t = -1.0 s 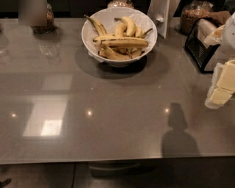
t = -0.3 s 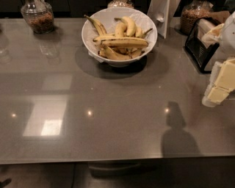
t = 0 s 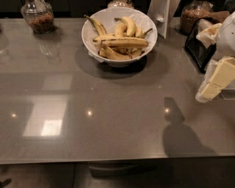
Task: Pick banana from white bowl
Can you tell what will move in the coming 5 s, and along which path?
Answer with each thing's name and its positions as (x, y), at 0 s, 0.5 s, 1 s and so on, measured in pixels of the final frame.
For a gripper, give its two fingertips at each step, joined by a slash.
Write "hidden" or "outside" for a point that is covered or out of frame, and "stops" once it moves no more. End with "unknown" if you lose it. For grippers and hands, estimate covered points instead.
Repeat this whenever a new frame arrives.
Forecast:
robot gripper: (200, 99)/(197, 37) (181, 87)/(180, 31) (162, 73)/(162, 25) (162, 72)/(162, 24) (152, 69)/(152, 17) (141, 64)/(140, 11) (135, 58)/(132, 15) (129, 52)/(125, 18) (127, 50)/(122, 20) (128, 48)/(125, 23) (129, 50)/(128, 26)

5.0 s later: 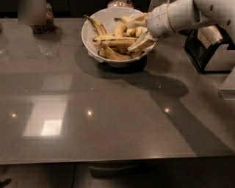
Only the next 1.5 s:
robot gripper: (129, 50)/(128, 26) (130, 51)/(130, 30) (131, 49)/(131, 34) (132, 47)/(133, 32)

